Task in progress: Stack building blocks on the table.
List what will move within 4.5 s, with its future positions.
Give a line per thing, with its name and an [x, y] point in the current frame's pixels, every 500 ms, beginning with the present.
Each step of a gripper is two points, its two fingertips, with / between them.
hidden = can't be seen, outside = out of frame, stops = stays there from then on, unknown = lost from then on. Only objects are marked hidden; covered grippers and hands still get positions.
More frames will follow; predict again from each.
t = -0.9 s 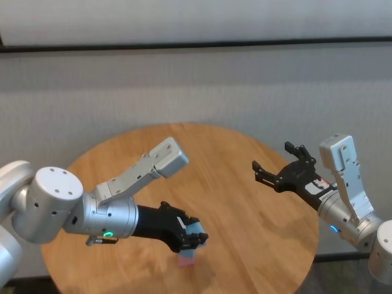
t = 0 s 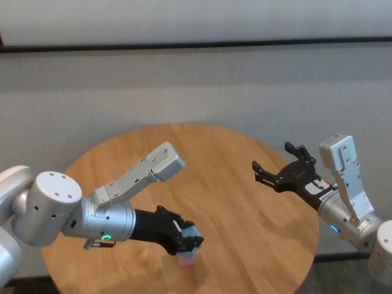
robot's left gripper: [196, 224]/[203, 235] [196, 221]/[203, 233] [195, 220]/[202, 231] [195, 219]/[202, 231] [194, 218]/[203, 232] [193, 214]/[206, 237] [188, 195]/[207, 221] [146, 149]/[172, 166] [103, 130]/[135, 143] [104, 130]/[136, 143]

